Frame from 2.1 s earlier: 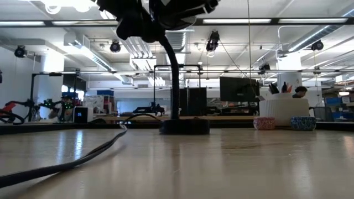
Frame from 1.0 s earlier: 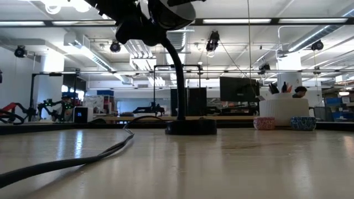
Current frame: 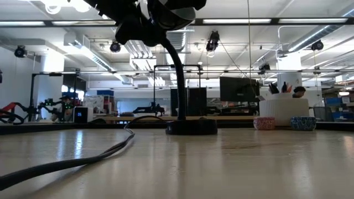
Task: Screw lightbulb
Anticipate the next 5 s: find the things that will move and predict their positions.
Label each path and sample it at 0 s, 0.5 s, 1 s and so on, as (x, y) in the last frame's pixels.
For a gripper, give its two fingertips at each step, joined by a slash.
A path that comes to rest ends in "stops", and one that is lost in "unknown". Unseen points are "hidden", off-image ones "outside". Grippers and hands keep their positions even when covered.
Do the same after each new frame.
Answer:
robot's right gripper: (167, 9)/(172, 0) (166, 7)/(174, 4) outside/(179, 12) outside/(182, 1) (173, 11)/outside (168, 6)/outside (166, 1)/(173, 1) outside/(178, 6) (174, 2)/outside (171, 13)/(173, 0) outside/(178, 11)

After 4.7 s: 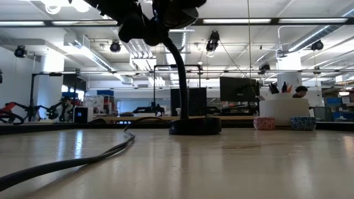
robot's right gripper: (169, 9)/(175, 3) outside/(179, 9) (175, 14)/outside (173, 13)/(173, 1) (171, 6)/(178, 5) (169, 0)/(180, 11) outside/(182, 16) (171, 4)/(178, 5) (175, 12)/outside (176, 14)/outside (169, 14)/outside

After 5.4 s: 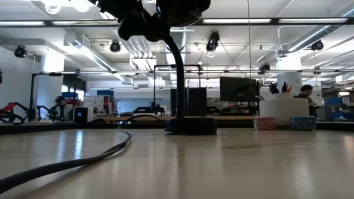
robot's right gripper: (167, 11)/(170, 2) (165, 6)/(175, 9) (164, 4)/(178, 16) (167, 8)/(174, 5) (171, 16)/(171, 2) (171, 17)/(171, 5) (164, 6)/(176, 11) (163, 2)/(177, 15) (167, 9)/(175, 4) (174, 17)/(174, 2) (169, 9)/(175, 4)

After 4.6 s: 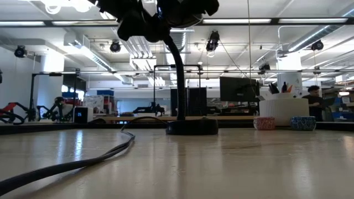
white lightbulb: (177, 4) hidden hidden hidden hidden (172, 10) stops
robot's left gripper: (159, 26)/(160, 35) (159, 23)/(161, 31) (159, 22)/(161, 31) (159, 21)/(160, 29) (161, 24)/(161, 34) (161, 33)/(163, 45) (144, 39)/(143, 50) (112, 33)/(107, 20) (121, 14)/outside (131, 22)/(133, 24) (154, 26)/(152, 29)
robot's right gripper: (174, 16)/(174, 3) (169, 8)/(175, 5) outside/(177, 9) outside/(180, 12) outside (244, 17)/(247, 24) outside/(241, 9) outside outside outside (188, 0)/(197, 2)

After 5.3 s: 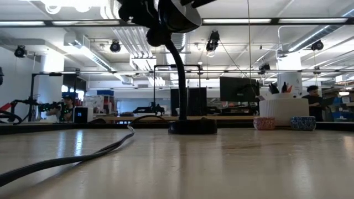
black gooseneck desk lamp: (181, 67) (180, 66) (181, 65) (181, 64) (180, 64) (180, 64) (178, 64) (176, 63) (176, 63) (177, 61) (179, 59)
robot's left gripper: (165, 27)/(162, 32) (168, 36)/(165, 41) (169, 35)/(167, 38) (170, 32)/(166, 34) (169, 31)/(165, 33) (168, 32)/(165, 33) (168, 31)/(166, 33) (168, 30)/(166, 35) (169, 28)/(167, 33) (171, 27)/(168, 31) (172, 24)/(170, 28)
robot's right gripper: (183, 4)/(194, 6) (176, 10)/(186, 14) (172, 3)/(182, 10) (177, 11)/(181, 10) (183, 17)/(176, 3) (187, 20)/(176, 1) outside outside/(194, 16) outside/(189, 14) (177, 2)/(186, 16) outside/(183, 1)

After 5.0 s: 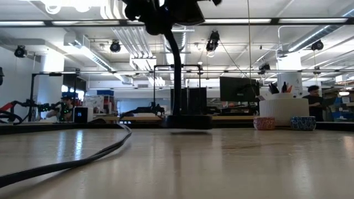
black gooseneck desk lamp: (179, 59) (179, 58) (179, 57) (177, 56) (179, 52) (184, 46) (189, 42) (189, 42) (185, 43) (179, 48) (176, 53)
robot's left gripper: (172, 24)/(170, 28) (172, 24)/(170, 27) (172, 23)/(171, 26) (173, 21)/(172, 25) (174, 19)/(174, 22) (179, 10)/(179, 13) (180, 6)/(181, 9) (180, 8)/(179, 8) (178, 8)/(177, 8) (175, 16)/(173, 16) (171, 28)/(168, 28)
robot's right gripper: outside/(183, 1) (187, 8)/outside (193, 10)/outside outside outside/(201, 1) outside outside outside outside outside (236, 0)/outside

